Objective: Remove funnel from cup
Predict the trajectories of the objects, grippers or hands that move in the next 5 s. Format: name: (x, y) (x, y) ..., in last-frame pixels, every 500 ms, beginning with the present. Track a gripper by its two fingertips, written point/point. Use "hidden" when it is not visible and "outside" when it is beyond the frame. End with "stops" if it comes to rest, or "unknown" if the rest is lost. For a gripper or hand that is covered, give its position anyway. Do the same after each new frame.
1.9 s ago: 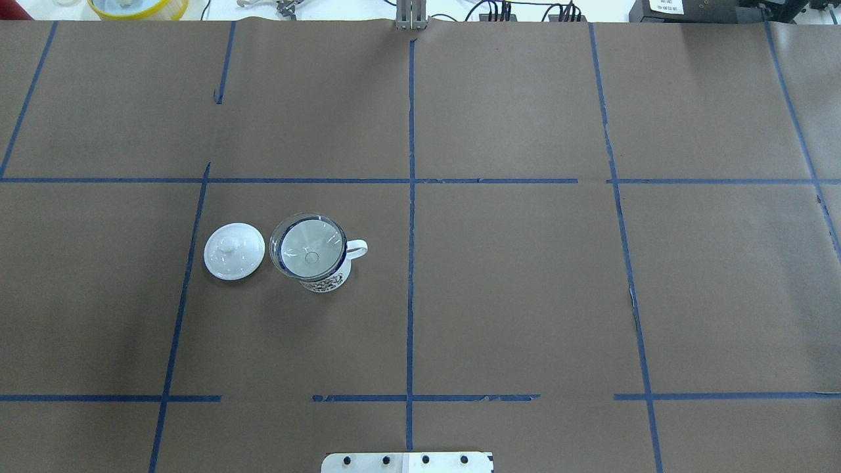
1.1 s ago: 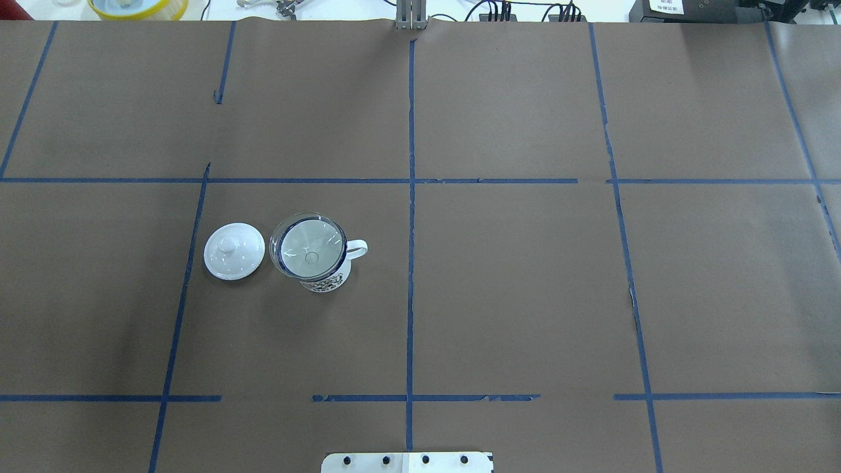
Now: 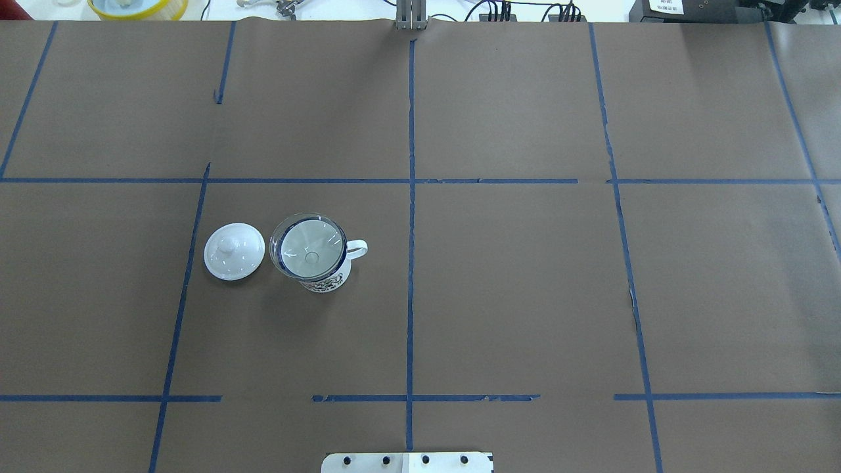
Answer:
robot's left gripper: outside (85, 74)/(144, 86) (193, 148)/(250, 161) (244, 215)/(298, 225) (253, 230)/(296, 237) (263, 236)/(292, 241) (269, 238)/(293, 243) (272, 239)/(291, 243) (280, 241)/(284, 242) stops

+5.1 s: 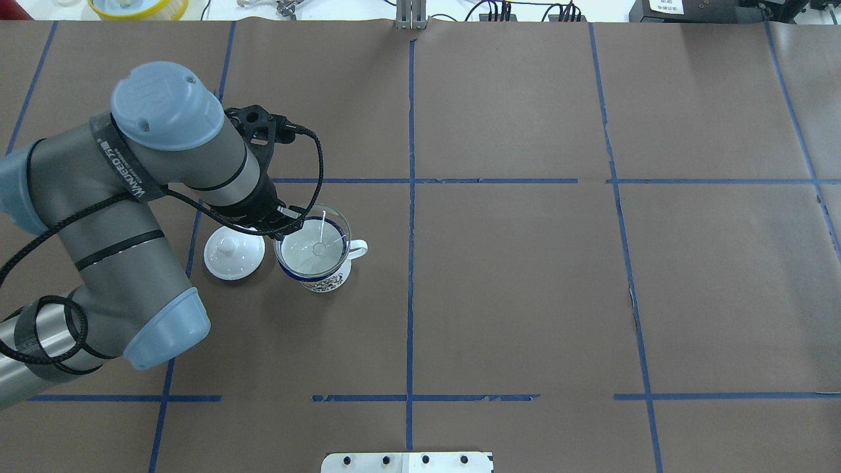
clear glass funnel: (313, 238) (283, 188) (257, 139) (253, 92) (250, 84) (248, 102) (247, 119) (245, 129) (244, 131) stops
robot's left gripper: (277, 235)/(280, 235) (247, 210)/(250, 210) (218, 138)/(222, 138) (219, 87)/(222, 87) (205, 49)/(208, 50) (212, 69)/(214, 70) (214, 109)/(216, 110) (213, 123)/(215, 124) (210, 122)/(220, 125) (191, 117)/(237, 131) (185, 106)/(234, 126)

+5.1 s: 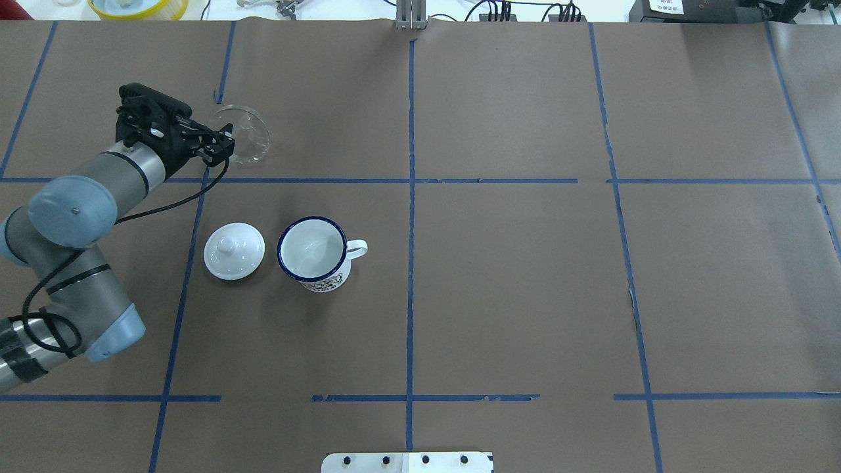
clear glass funnel: (240, 134) (238, 134) (233, 134) (226, 133) (220, 131) stops
robot's left gripper: (179, 108)/(228, 129) (155, 139)/(202, 158) (168, 182)/(217, 190) (192, 205)/(242, 205) (201, 219)/(248, 219) (212, 240)/(255, 239) (213, 245)/(250, 244) (214, 246)/(245, 245) (217, 246)/(243, 246) (219, 246)/(242, 245) (218, 241)/(237, 241)

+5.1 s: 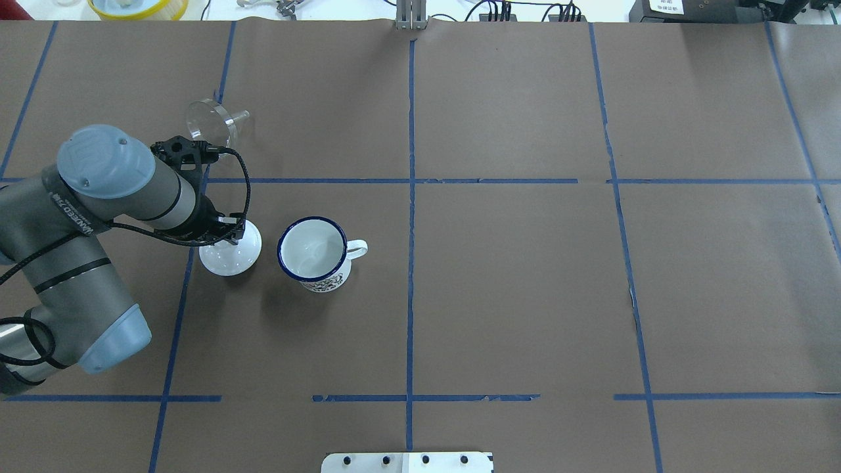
white lid with knob: (230, 246) (208, 225) (213, 209) (273, 234) (303, 240) (306, 242) stops
robot's left gripper: (216, 241)/(235, 240) (192, 219)/(213, 219) (189, 197)/(213, 196) (263, 231)/(287, 227) (289, 232)/(312, 229) (293, 231)/(314, 227) (294, 230)/(315, 227) (293, 231)/(314, 228) (295, 233)/(316, 229) stops

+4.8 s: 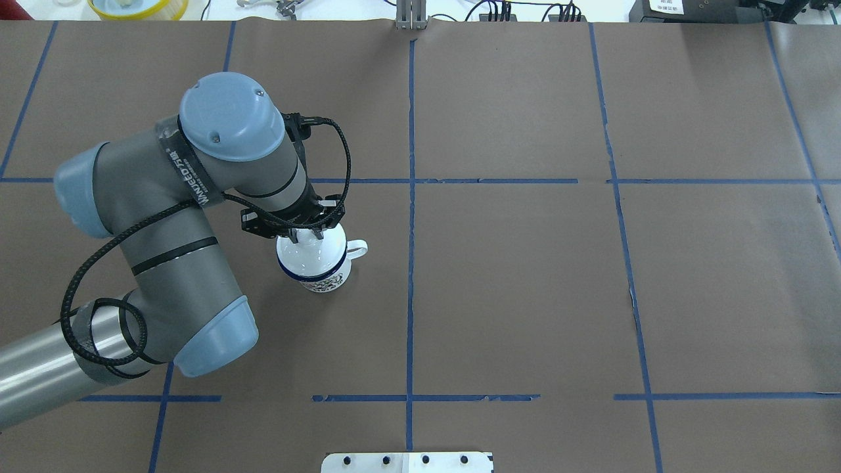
robot's left gripper: (297, 238)/(318, 234) (295, 239)/(316, 236) (297, 241)/(318, 238) (300, 245)/(321, 242) (299, 246)/(321, 243) (284, 246)/(334, 239) (279, 238)/(337, 230) (218, 167)/(280, 167) (75, 87)/(137, 98) outside outside

